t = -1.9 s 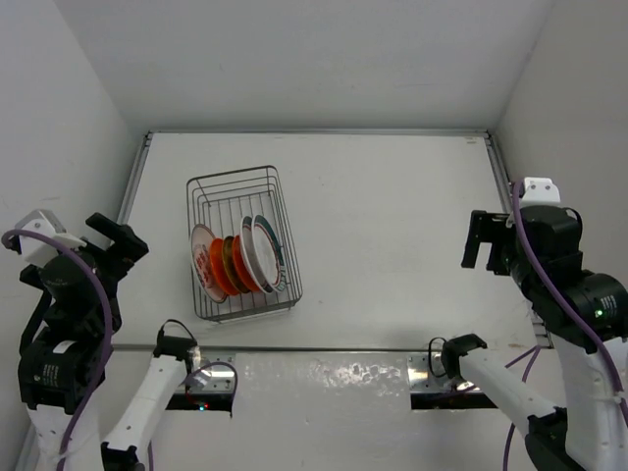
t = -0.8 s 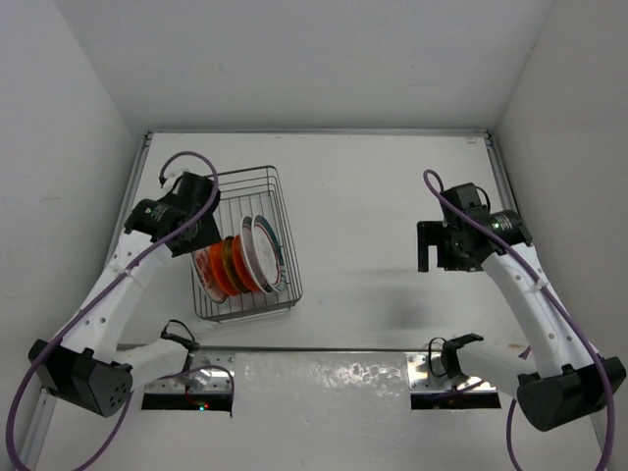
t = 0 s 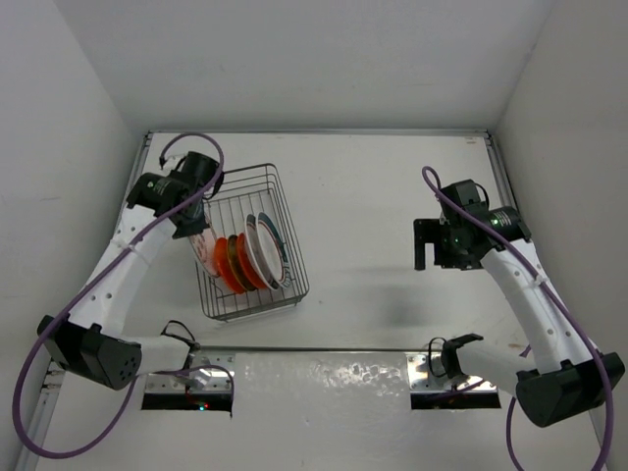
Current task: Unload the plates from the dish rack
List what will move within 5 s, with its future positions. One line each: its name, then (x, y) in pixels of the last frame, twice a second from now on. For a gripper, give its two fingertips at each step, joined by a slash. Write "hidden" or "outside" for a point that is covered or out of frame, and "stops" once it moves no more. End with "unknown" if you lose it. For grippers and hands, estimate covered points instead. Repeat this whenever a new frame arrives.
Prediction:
white plate with red characters: (204, 237) (213, 166) (302, 145) (315, 152) (320, 157) (357, 172) (377, 184) stops
robot's left gripper: (185, 233)/(188, 232) (175, 170)/(177, 170) (276, 154)/(278, 154) (284, 159)/(286, 159) (287, 166)/(288, 165) (264, 177)/(292, 159) (199, 167)/(239, 153) (213, 192)/(254, 182) (248, 211)/(289, 209) (260, 226)/(276, 225) (259, 225)/(281, 222)
robot's right gripper: (420, 267)/(460, 267) (389, 243)/(424, 246) (342, 179)/(362, 190) (351, 169)/(372, 182) (364, 148)/(381, 161) (371, 170)/(372, 170) (408, 197)/(408, 198) (405, 184)/(430, 204) (404, 254)/(438, 265) (406, 265)/(440, 275) (404, 266)/(438, 275)

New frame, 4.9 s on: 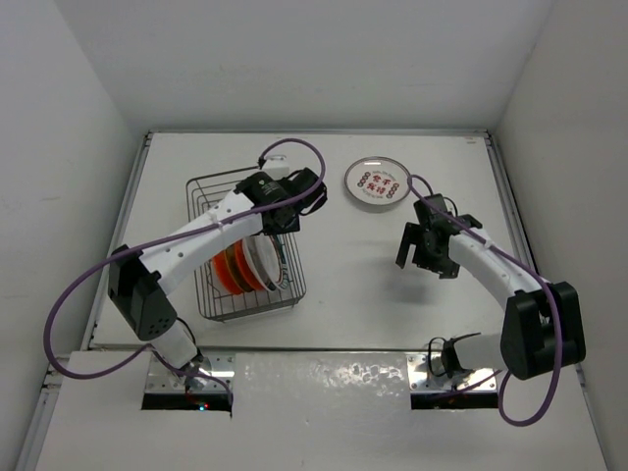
white plate with green rim: (272, 252) (272, 252) (275, 248) (296, 217) (331, 189) (341, 182) (345, 183) (374, 185) (384, 184) (379, 183) (379, 183)
robot's left gripper: (259, 227)/(280, 225) (251, 229)/(273, 227) (259, 234)/(263, 234) (260, 191)/(262, 191) (306, 176)/(308, 176) (302, 167)/(304, 167) (299, 167)/(321, 160) (238, 163)/(277, 151) (225, 190)/(266, 183) (243, 209)/(272, 206) (250, 225)/(259, 225)
robot's right gripper: (404, 266)/(438, 275) (401, 267)/(435, 276) (399, 269)/(433, 277) (390, 259)/(422, 269) (348, 167)/(360, 177) (372, 159)/(383, 168) (370, 174)/(370, 174) (418, 189)/(419, 189) (402, 177)/(422, 198) (409, 210)/(437, 226) (410, 221)/(441, 235)

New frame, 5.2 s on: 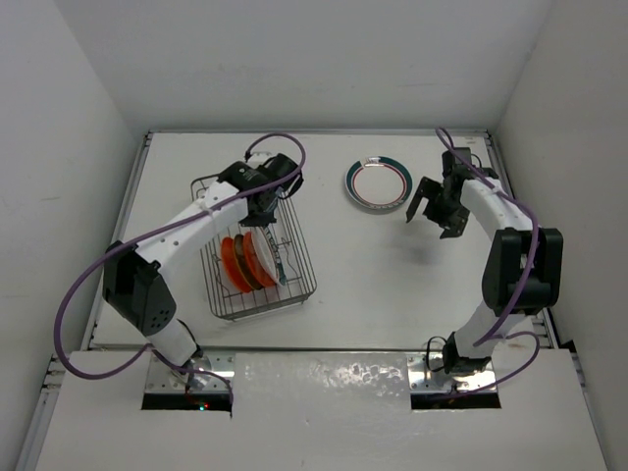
white plate with green rim: (269, 249) (267, 205) (319, 186) (336, 183) (388, 176) (385, 182) (379, 182) stops
small orange plate: (258, 259) (263, 256) (263, 256) (263, 256) (263, 256) (263, 256) (263, 256) (263, 256) (263, 256) (270, 244) (282, 218)
robot's left gripper: (251, 223)/(253, 223) (241, 182)/(244, 182) (287, 164)/(289, 163) (264, 168)/(300, 157) (247, 194)/(286, 186) (241, 197)/(282, 191) (240, 208)/(280, 202) (151, 224)/(185, 199) (138, 230)/(174, 205) (140, 232)/(176, 209) (140, 231)/(178, 210)
robot's right gripper: (410, 222)/(440, 236) (377, 201)/(400, 218) (325, 164)/(337, 176) (354, 168)/(354, 169) (413, 182)/(414, 183) (398, 151)/(419, 171) (374, 194)/(406, 203) (274, 244)/(297, 233) (252, 258)/(267, 250) (256, 258)/(257, 257) (255, 230)/(255, 230)

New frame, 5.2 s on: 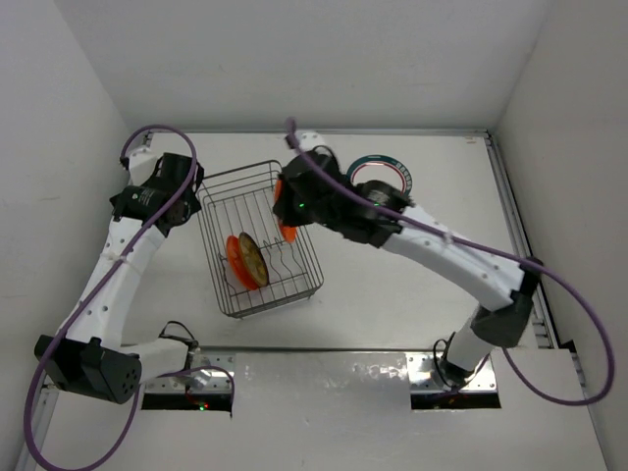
small orange plate: (286, 210) (381, 221) (390, 257) (385, 258) (390, 258) (390, 258) (390, 258) (390, 258) (390, 258) (390, 258) hidden
small yellow patterned plate: (253, 259) (253, 259) (253, 259) (253, 259) (253, 259) (256, 245) (290, 220) (378, 236) (387, 258) (389, 260) hidden
robot's left gripper: (140, 229)/(178, 209) (146, 224)/(185, 207) (148, 222)/(188, 207) (144, 214)/(182, 193) (143, 220)/(181, 199) (142, 222)/(180, 201) (142, 219)/(180, 199) (151, 225)/(191, 211) (155, 228)/(195, 215) (149, 227)/(186, 211) (146, 236)/(183, 219)
robot's right gripper: (278, 206)/(278, 206) (383, 235)/(384, 235) (351, 229)/(373, 226) (238, 252)/(258, 245) (242, 259)/(253, 255) (243, 260)/(243, 260) (295, 179)/(295, 179) (365, 235)/(365, 235) (355, 242)/(383, 234) (246, 253)/(279, 239) (234, 263)/(242, 259)

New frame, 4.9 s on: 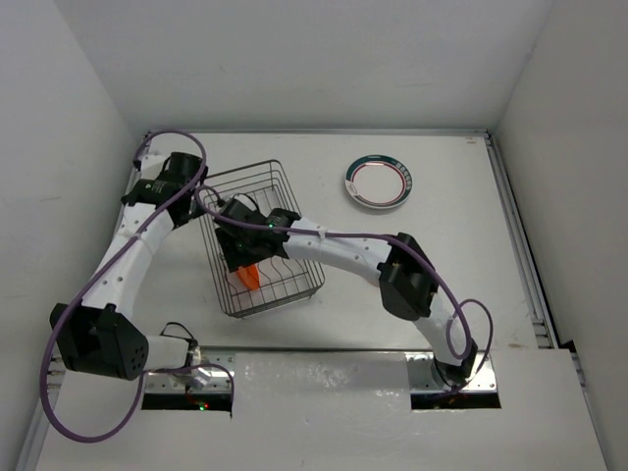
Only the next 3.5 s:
small orange plate: (242, 262) (247, 245) (293, 230) (388, 251) (389, 260) stops
robot's left gripper: (147, 233)/(184, 215) (144, 235)/(182, 219) (147, 234)/(185, 220) (157, 231)/(196, 218) (160, 231)/(198, 219) (124, 198)/(165, 175) (122, 199)/(164, 177) (126, 203)/(169, 182)
robot's right gripper: (231, 264)/(247, 258) (233, 257)/(234, 257) (300, 192)/(301, 192) (374, 244)/(375, 244) (354, 234)/(389, 228) (431, 203)/(479, 202) (511, 232)/(567, 242) (502, 230)/(556, 242)

